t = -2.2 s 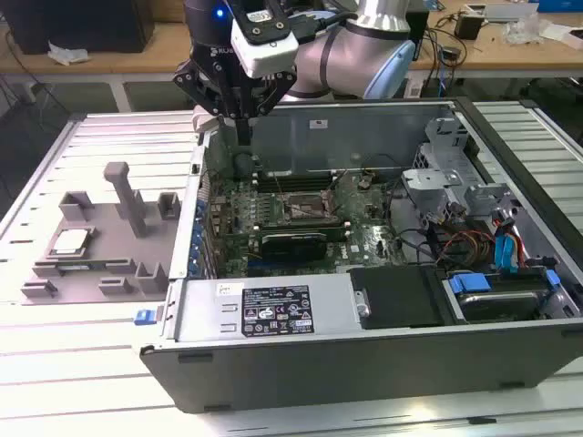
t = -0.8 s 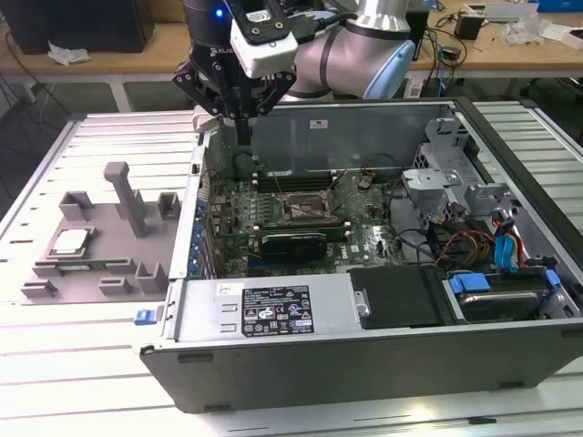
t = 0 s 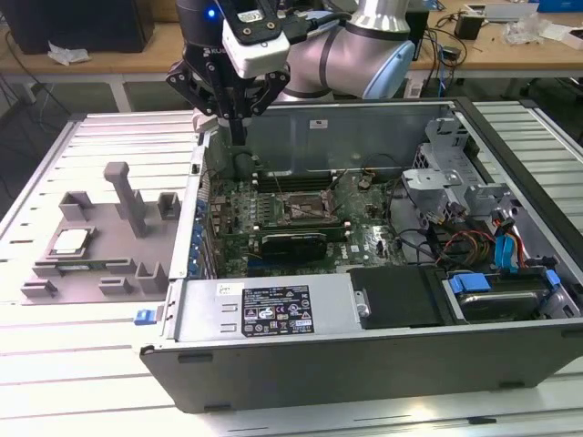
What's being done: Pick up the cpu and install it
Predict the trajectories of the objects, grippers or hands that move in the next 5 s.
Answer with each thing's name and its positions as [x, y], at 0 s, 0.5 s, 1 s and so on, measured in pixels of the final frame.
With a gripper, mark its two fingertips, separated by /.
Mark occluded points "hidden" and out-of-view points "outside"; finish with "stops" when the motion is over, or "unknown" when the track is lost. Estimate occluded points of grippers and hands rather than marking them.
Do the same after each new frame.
gripper: [242, 149]/[241, 149] [237, 149]/[237, 149] [228, 149]/[227, 149] [221, 150]/[221, 150] [211, 150]/[211, 150] [204, 150]/[204, 150] [198, 151]/[197, 151] [191, 151]/[190, 151] [182, 151]/[182, 151] [175, 152]/[174, 152] [165, 152]/[164, 152]

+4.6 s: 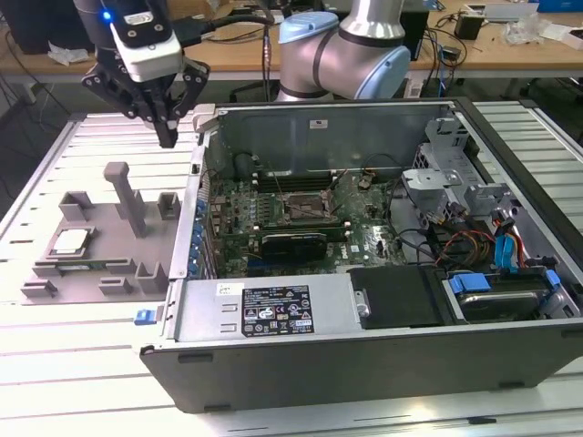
gripper: [174, 152]/[173, 152] [163, 152]/[162, 152] [153, 153]/[153, 153] [144, 153]/[143, 153] [136, 153]/[136, 153] [126, 154]/[126, 154] [117, 154]/[117, 154] [110, 155]/[109, 155] [101, 163]/[100, 163] [91, 169]/[90, 169] [86, 172]/[86, 172]

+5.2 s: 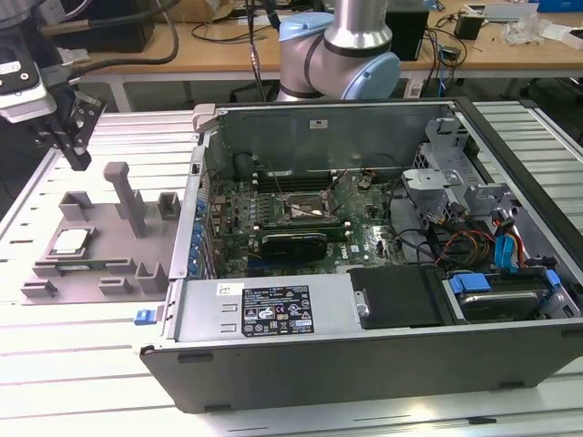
gripper: [84, 174]/[84, 174] [80, 177]/[80, 177] [76, 183]/[76, 183] [75, 188]/[74, 188] [72, 191]/[71, 191] [72, 191]/[71, 191] [69, 192]/[68, 192] [65, 194]/[65, 194] [62, 197]/[62, 198] [62, 203]/[62, 203] [62, 207]/[62, 207]

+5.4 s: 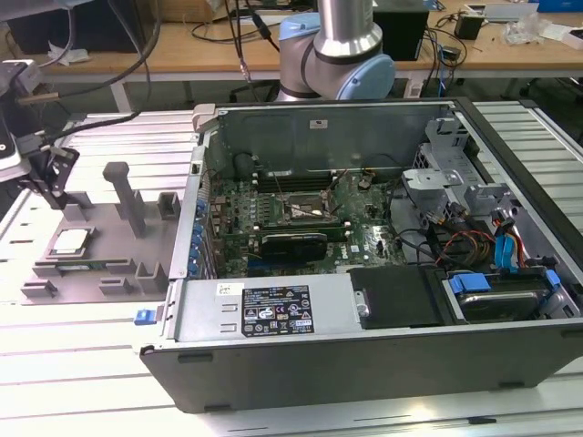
gripper: [63, 211]/[62, 211] [63, 218]/[63, 218] [64, 223]/[63, 223] [64, 229]/[64, 229] [66, 236]/[65, 236] [67, 239]/[66, 239] [67, 240]/[67, 240] [68, 240]/[67, 240] [77, 239]/[57, 240] [82, 238]/[50, 239] [82, 239]/[51, 240]

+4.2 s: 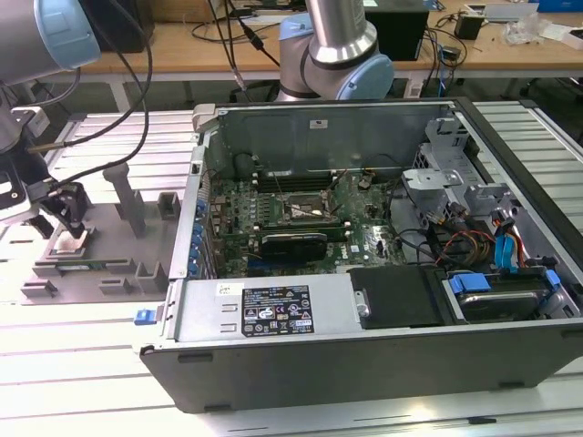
gripper: [79, 239]/[55, 240] [82, 238]/[50, 239] [84, 241]/[52, 242] [86, 244]/[55, 245] stops

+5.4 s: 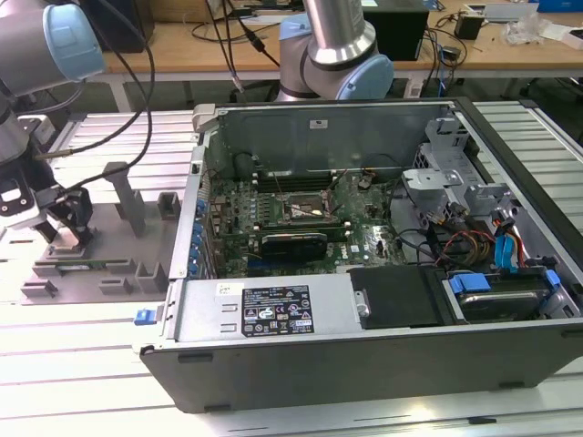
square silver CPU: [67, 238] [62, 231] [56, 224] [50, 216] [42, 205] [33, 193] [24, 181] [15, 168] [7, 157] hidden hidden
gripper: [85, 243]/[57, 244] [80, 235]/[51, 236] [75, 229]/[46, 229] [70, 220]/[40, 221] [63, 209]/[32, 210] [56, 200]/[25, 201] [48, 187]/[15, 188] [40, 174]/[6, 175] [32, 162]/outside [23, 149]/outside [5, 120]/outside

